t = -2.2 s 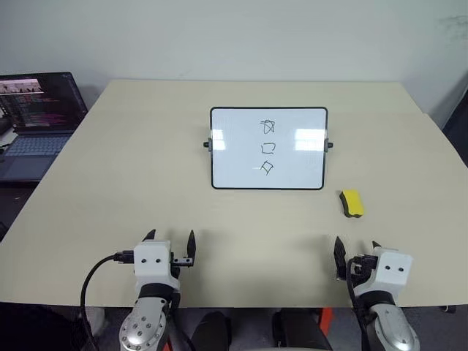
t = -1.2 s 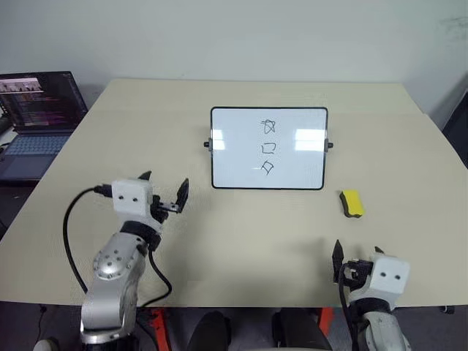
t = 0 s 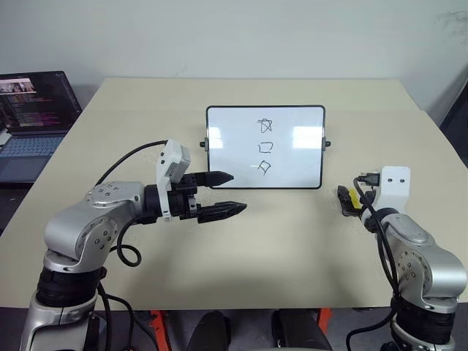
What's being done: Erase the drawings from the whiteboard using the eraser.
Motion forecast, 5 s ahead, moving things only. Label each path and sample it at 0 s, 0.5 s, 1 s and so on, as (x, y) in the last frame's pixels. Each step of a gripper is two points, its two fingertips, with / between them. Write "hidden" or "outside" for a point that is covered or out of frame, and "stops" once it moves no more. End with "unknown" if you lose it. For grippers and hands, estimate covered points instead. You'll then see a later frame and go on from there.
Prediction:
yellow and black eraser: (351, 203) (350, 203) (350, 203) (350, 203) (350, 202) (351, 198) (347, 178) (323, 146) (302, 117) (286, 96) (279, 91)
left gripper: (233, 178)/(246, 205) (234, 182)/(245, 210) (232, 186)/(244, 215) (232, 186)/(243, 214) (232, 184)/(243, 213) (233, 184)/(244, 212) (228, 174)/(240, 203) (217, 156)/(234, 180) (213, 144)/(234, 166) (219, 143)/(240, 166) (222, 142)/(242, 165)
right gripper: (339, 187)/(375, 190) (334, 192)/(370, 194) (331, 196)/(367, 196) (332, 196)/(366, 196) (336, 197)/(363, 196) (341, 197)/(360, 195) (337, 176)/(356, 174) (313, 144)/(332, 141) (292, 116)/(311, 112) (278, 97)/(296, 92) (270, 93)/(288, 87)

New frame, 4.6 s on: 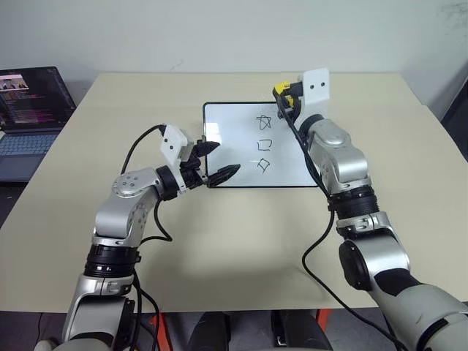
yellow and black eraser: (285, 94) (277, 90) (269, 102) (257, 110) (252, 118) (259, 121) (276, 122) (287, 131) (284, 122) (261, 116) (257, 124)
right gripper: (276, 95)/(295, 90) (268, 92)/(286, 86) (260, 105)/(278, 98) (248, 114)/(265, 105) (245, 122)/(261, 113) (252, 126)/(268, 116) (268, 127)/(284, 117) (280, 136)/(295, 126) (276, 127)/(292, 117) (254, 122)/(268, 110) (252, 130)/(265, 118)

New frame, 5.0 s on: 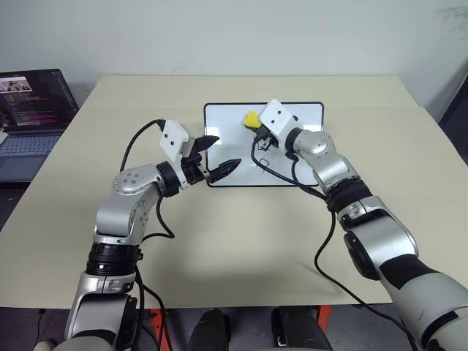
yellow and black eraser: (257, 124) (269, 133) (280, 143) (276, 130) (268, 121) (260, 120) (268, 121) (281, 124) (290, 135) (276, 129) (262, 124)
right gripper: (252, 130)/(265, 118) (263, 140)/(276, 128) (274, 150)/(287, 137) (269, 136)/(284, 124) (261, 127)/(275, 115) (254, 127)/(268, 115) (262, 127)/(275, 115) (275, 130)/(288, 118) (284, 142)/(297, 129) (269, 136)/(283, 124) (255, 130)/(269, 118)

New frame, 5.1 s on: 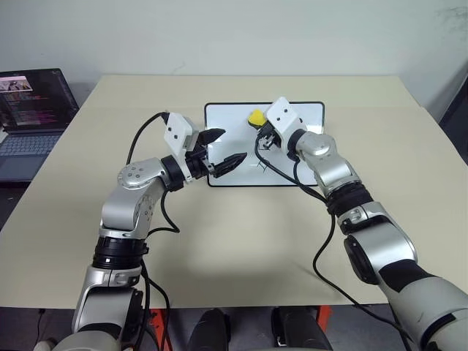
yellow and black eraser: (261, 121) (273, 129) (290, 136) (295, 124) (294, 122) (289, 126) (269, 135) (259, 139) (268, 145) (286, 146) (288, 147)
left gripper: (226, 131)/(247, 154) (225, 131)/(247, 153) (229, 132)/(251, 154) (228, 132)/(249, 155) (226, 135)/(247, 159) (225, 141)/(246, 164) (221, 154)/(243, 176) (220, 155)/(242, 176) (219, 150)/(241, 172) (221, 146)/(243, 167) (221, 146)/(243, 167)
right gripper: (254, 128)/(268, 116) (267, 135)/(281, 123) (283, 142)/(298, 130) (286, 128)/(303, 119) (285, 127)/(302, 118) (280, 130)/(297, 121) (261, 141)/(277, 131) (253, 145)/(266, 133) (264, 152)/(275, 138) (282, 153)/(292, 140) (282, 153)/(294, 141)

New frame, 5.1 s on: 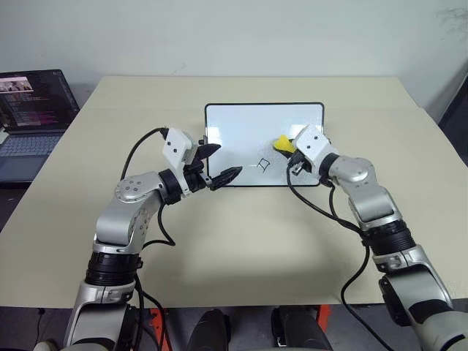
yellow and black eraser: (287, 147) (259, 142) (269, 148) (283, 149) (301, 148) (295, 144) (278, 148) (260, 153) (249, 153) stops
left gripper: (221, 146)/(243, 167) (222, 143)/(243, 165) (221, 143)/(243, 164) (221, 143)/(243, 164) (221, 143)/(243, 164) (221, 143)/(243, 165) (217, 150)/(239, 172) (212, 158)/(236, 179) (210, 162)/(234, 182) (211, 156)/(235, 177) (212, 155)/(235, 176)
right gripper: (282, 154)/(294, 141) (252, 148)/(265, 135) (264, 155)/(275, 142) (279, 156)/(290, 143) (295, 154)/(307, 142) (289, 150)/(303, 138) (271, 154)/(285, 142) (254, 158)/(267, 147) (244, 159)/(257, 147) stops

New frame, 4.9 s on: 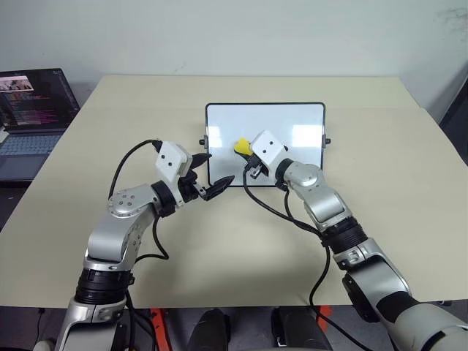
yellow and black eraser: (248, 150) (257, 156) (279, 164) (286, 164) (270, 163) (260, 164) (278, 166) (294, 165) (276, 151) (266, 159) (270, 166)
left gripper: (211, 155)/(235, 176) (213, 154)/(235, 175) (214, 153)/(237, 175) (216, 154)/(239, 176) (217, 153)/(239, 175) stops
right gripper: (242, 156)/(255, 144) (252, 162)/(263, 149) (274, 170)/(285, 158) (281, 171)/(293, 158) (264, 170)/(276, 157) (254, 170)/(266, 158) (273, 172)/(284, 159) (288, 171)/(301, 159) (270, 157)/(284, 146) (260, 165)/(273, 153) (265, 172)/(277, 160)

